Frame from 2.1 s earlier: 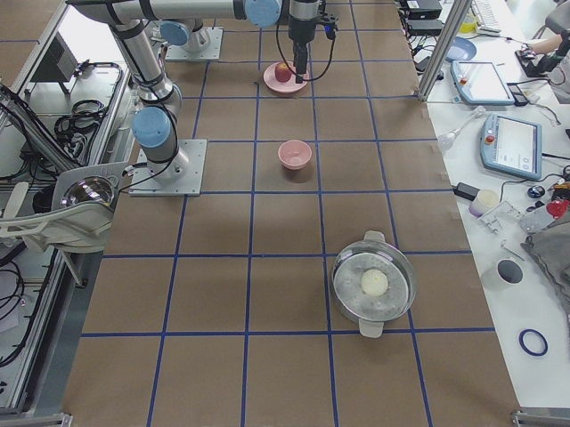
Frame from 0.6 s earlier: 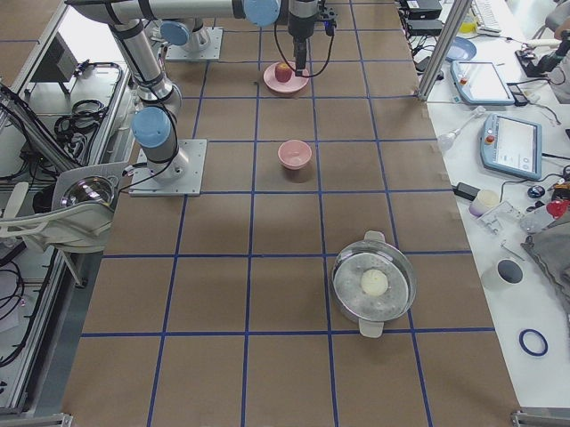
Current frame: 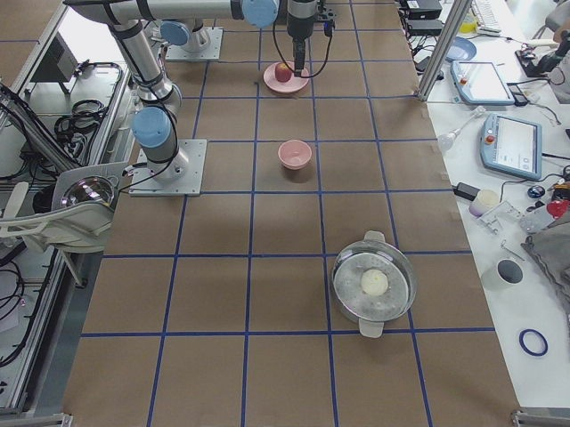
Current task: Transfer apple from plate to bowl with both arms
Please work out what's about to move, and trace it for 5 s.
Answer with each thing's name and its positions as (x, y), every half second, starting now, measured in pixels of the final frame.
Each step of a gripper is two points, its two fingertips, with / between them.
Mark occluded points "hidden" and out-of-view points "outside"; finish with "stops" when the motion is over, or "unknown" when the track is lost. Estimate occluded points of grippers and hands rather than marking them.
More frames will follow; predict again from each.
red apple: (283, 72) (283, 72) (283, 72) hidden hidden hidden hidden (294, 65) (305, 52) (310, 44) (311, 43)
pink bowl: (295, 155) (295, 155) (295, 155) (295, 155) (295, 155) (295, 155) (295, 155) (295, 155) (295, 155) (297, 142) (300, 120)
robot's left gripper: outside outside outside (296, 21)/(298, 32) (289, 50)/(292, 62) (284, 65)/(287, 77) (284, 69)/(286, 80) (295, 62)/(297, 72) (307, 48)/(311, 58) (312, 41)/(315, 50) (312, 40)/(316, 50)
robot's right gripper: (297, 58)/(298, 76) (298, 59)/(296, 77) (299, 59)/(297, 77) (300, 59)/(297, 77) (305, 75)/(305, 94) (308, 109)/(308, 129) (296, 142)/(297, 162) (290, 158)/(290, 177) (290, 166)/(290, 174) (293, 162)/(293, 163) (298, 133)/(298, 135)

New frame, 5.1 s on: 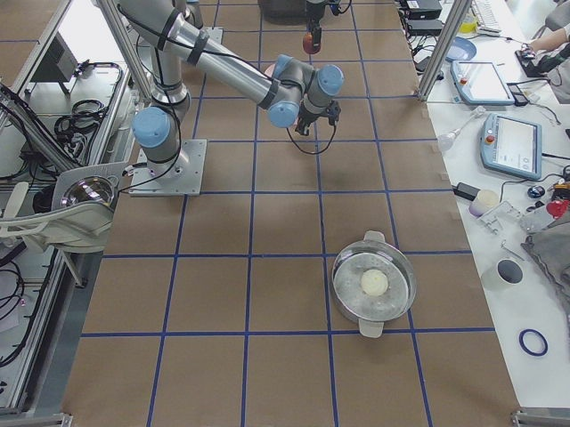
red apple: (311, 43) (311, 43) (310, 43) (306, 59) (302, 78) (298, 93) (294, 104) (295, 109) stops
robot's left gripper: (312, 41)/(316, 50) (311, 41)/(316, 51) (311, 42)/(315, 51) (307, 50)/(314, 59) (300, 74)/(310, 82) (296, 92)/(307, 100) (292, 99)/(303, 108) (292, 100)/(302, 109) (295, 91)/(305, 102) (298, 56)/(305, 66) (289, 12)/(291, 22)
robot's right gripper: (297, 128)/(297, 129) (293, 120)/(293, 122) (294, 116)/(294, 125) (307, 109)/(307, 128) (320, 93)/(319, 112) (318, 94)/(317, 113) (317, 93)/(316, 112) (317, 89)/(315, 109) (315, 82)/(313, 102) (310, 71)/(311, 90) (305, 63)/(307, 82)

